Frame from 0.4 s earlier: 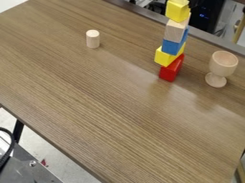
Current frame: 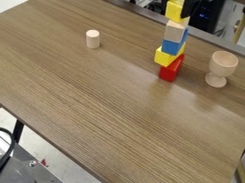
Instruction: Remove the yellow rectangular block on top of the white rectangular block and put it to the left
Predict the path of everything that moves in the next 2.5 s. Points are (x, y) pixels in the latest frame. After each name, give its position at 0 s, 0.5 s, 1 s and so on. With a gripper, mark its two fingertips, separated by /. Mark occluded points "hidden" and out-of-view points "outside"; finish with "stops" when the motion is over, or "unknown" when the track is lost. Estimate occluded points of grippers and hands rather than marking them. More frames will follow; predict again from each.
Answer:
yellow rectangular block: (178, 9) (178, 5) (166, 4) (136, 6) (130, 16) (128, 29)
black robot gripper: (170, 10)/(184, 17) (170, 6)/(185, 13) (157, 5)/(174, 10) (126, 6)/(144, 10) (121, 17)/(138, 21) (118, 29)/(136, 34)

